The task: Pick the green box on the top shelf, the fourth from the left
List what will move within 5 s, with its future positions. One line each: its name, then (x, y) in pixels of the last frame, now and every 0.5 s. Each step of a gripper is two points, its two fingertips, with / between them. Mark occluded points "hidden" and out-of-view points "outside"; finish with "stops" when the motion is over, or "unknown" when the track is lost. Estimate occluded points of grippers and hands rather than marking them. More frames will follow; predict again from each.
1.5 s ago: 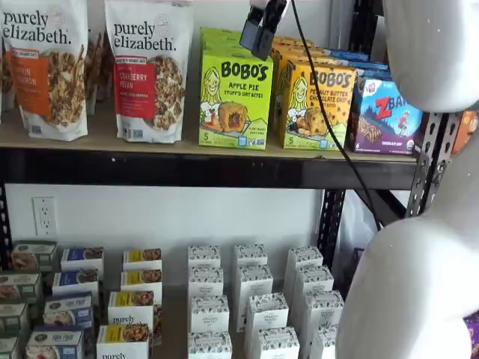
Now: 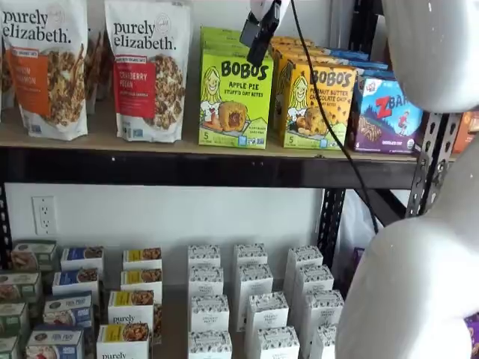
robot gripper: (254, 64)/(245, 45) (255, 74)/(246, 51) (252, 84)/(246, 57) (248, 91)/(244, 63) (246, 93)/(242, 66) (244, 93)/(241, 66) (243, 93)/(241, 70) (243, 93)/(240, 75) (242, 93)/(239, 79) stops

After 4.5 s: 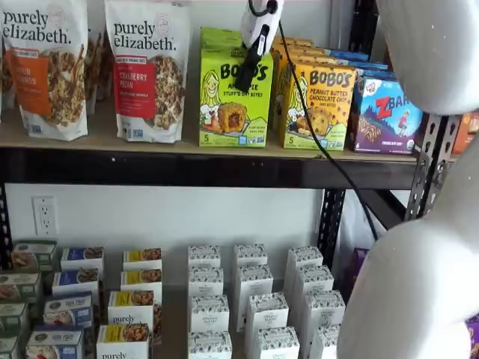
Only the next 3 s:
green Bobo's apple pie box: (235, 97) (236, 97) (244, 99) (255, 101) (263, 106) (272, 114) (279, 119)
robot gripper: (242, 91)/(239, 79) (242, 89)/(239, 79) (251, 90)/(247, 79) (261, 91)/(257, 80) (270, 96)/(266, 84) (280, 103)/(275, 91) (287, 107)/(281, 94)

